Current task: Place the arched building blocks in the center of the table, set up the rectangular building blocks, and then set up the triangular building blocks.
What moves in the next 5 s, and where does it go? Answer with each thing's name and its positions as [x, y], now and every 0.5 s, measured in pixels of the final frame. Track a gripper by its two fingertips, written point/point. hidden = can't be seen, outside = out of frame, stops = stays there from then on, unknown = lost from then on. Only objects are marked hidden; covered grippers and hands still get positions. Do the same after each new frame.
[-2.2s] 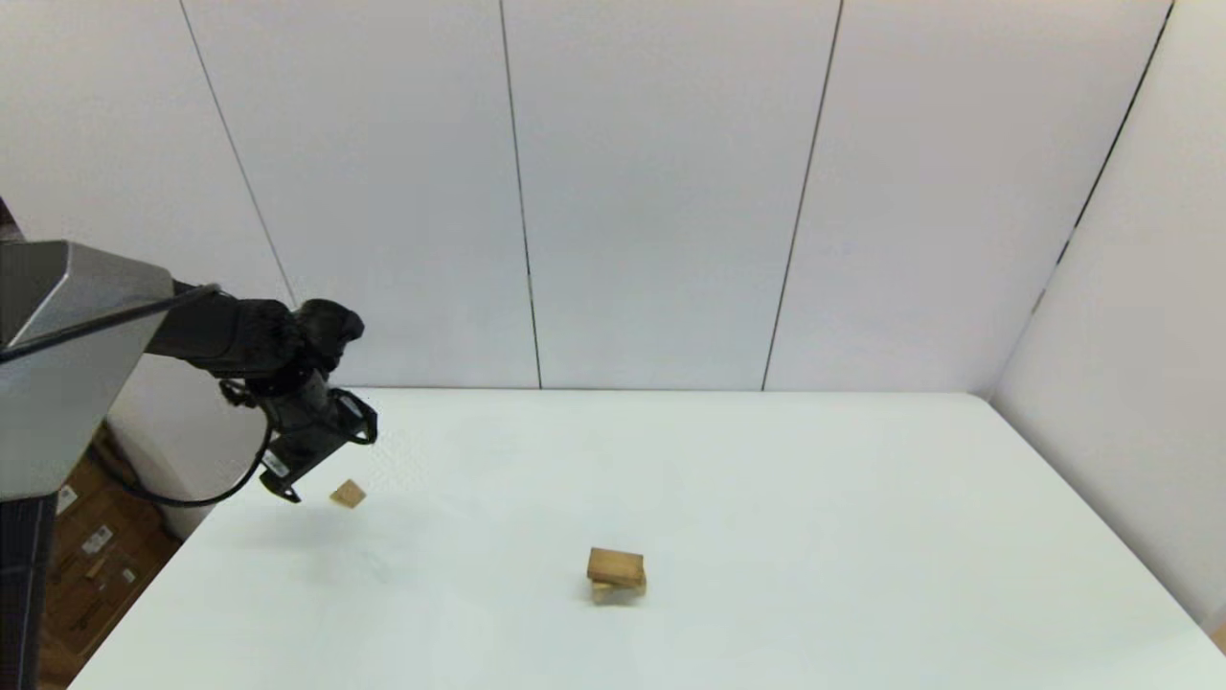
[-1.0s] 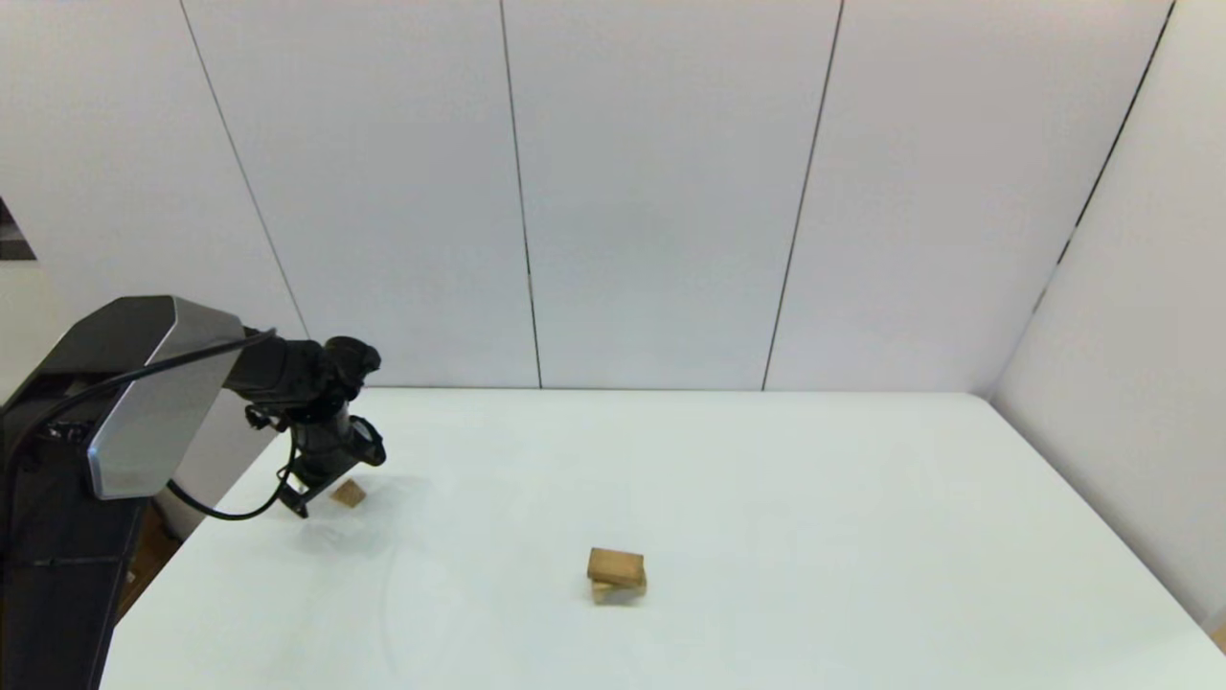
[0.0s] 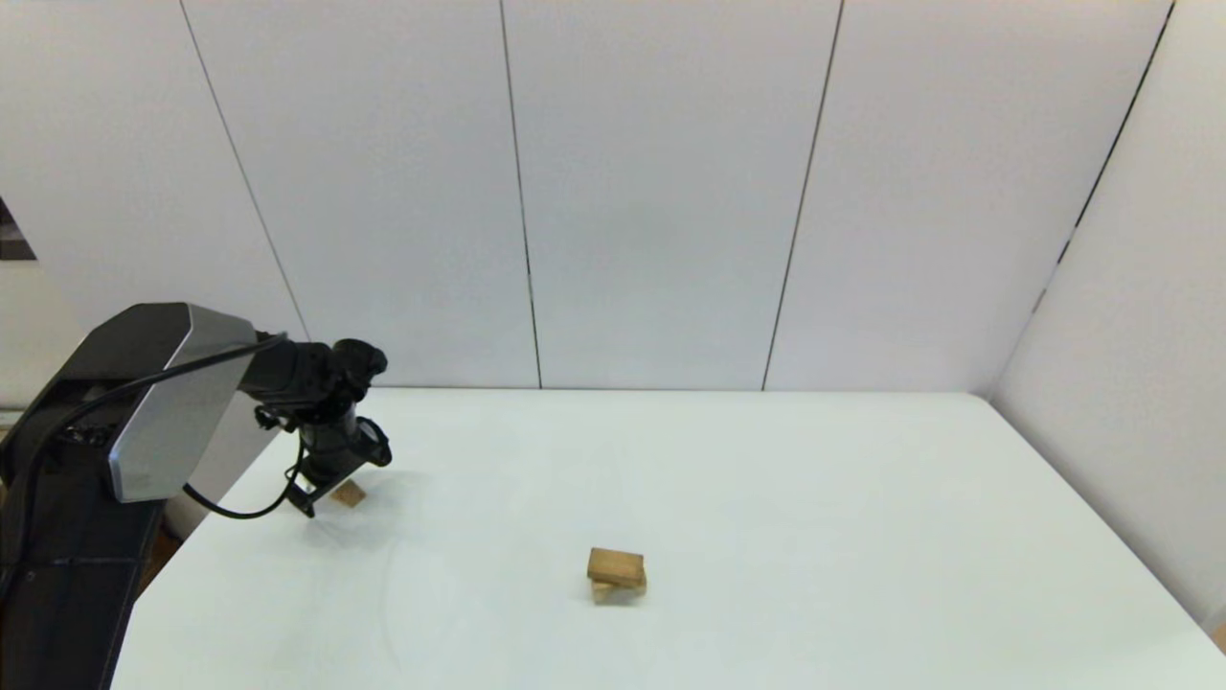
triangular wooden block: [347, 495] [347, 495] [347, 495] [347, 495] [347, 494] [350, 488] [396, 424] [459, 412] [506, 442] [566, 482] [598, 512]
robot's left gripper: [315, 509]/[374, 463] [318, 512]/[377, 467] [317, 512]/[377, 467] [316, 512]/[375, 467] [333, 498]/[356, 481] [338, 494]/[350, 485] [383, 419]/[398, 412] [451, 400]/[466, 402] [499, 428]/[506, 439] [563, 465]/[568, 478] [599, 506]/[603, 522]

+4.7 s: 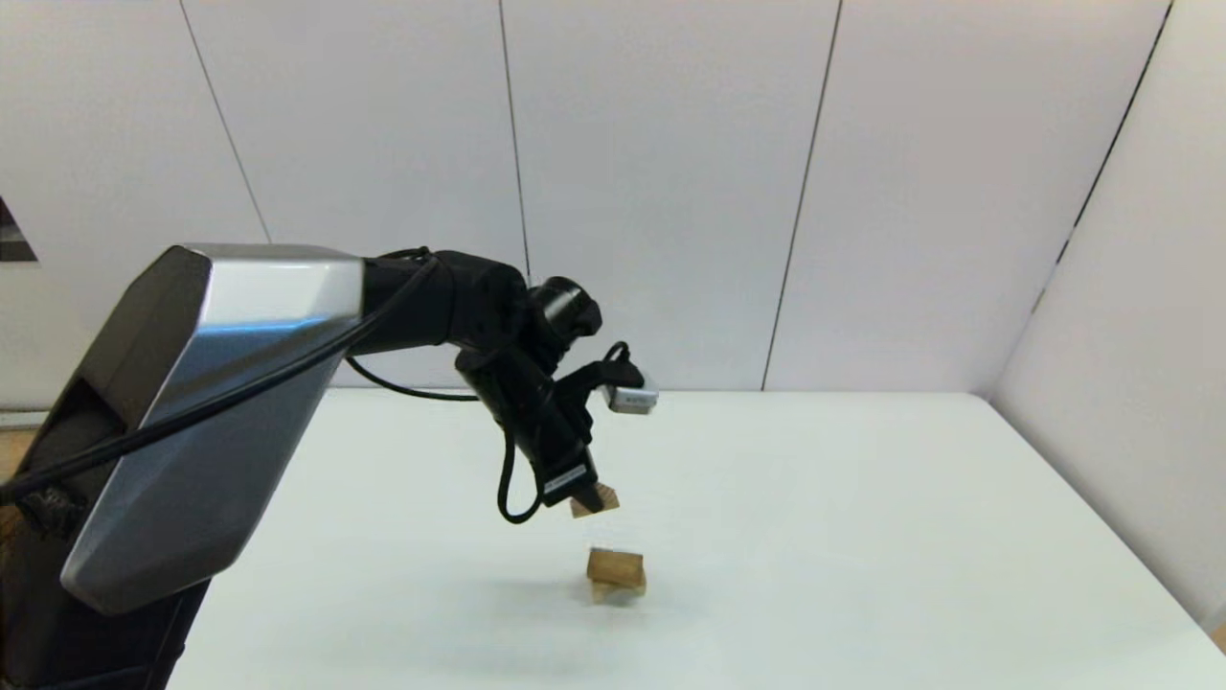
triangular wooden block: [594, 500] [603, 522] [613, 543] [618, 558] stops
robot's left gripper: [589, 487]/[594, 501] [602, 517]/[606, 532] [617, 529]/[621, 545] [617, 547]/[621, 562] [622, 545]/[626, 561] [621, 542]/[626, 557] [618, 546]/[623, 562] [619, 544]/[623, 560] [619, 546]/[623, 562] [622, 544]/[626, 559] [615, 532]/[627, 575]

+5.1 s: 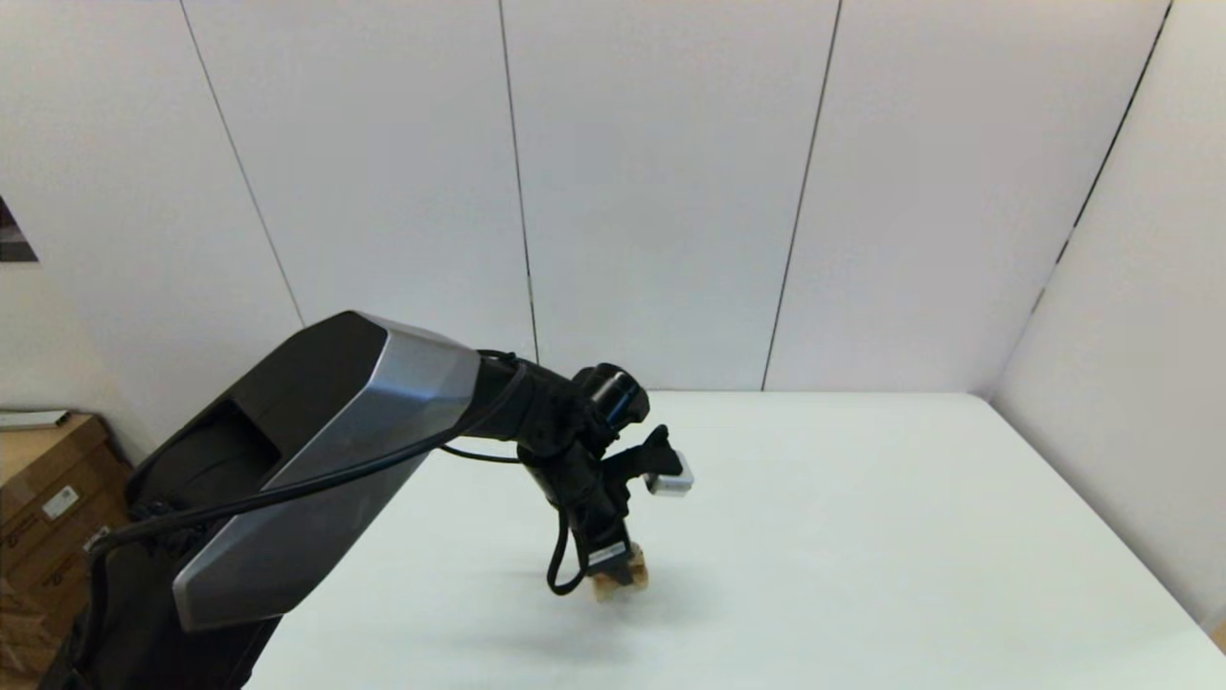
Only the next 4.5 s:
robot's left gripper: [613, 528]/[627, 575] [601, 457]/[625, 519] [506, 323]/[553, 393] [114, 286]/[176, 411] outside outside outside outside outside outside

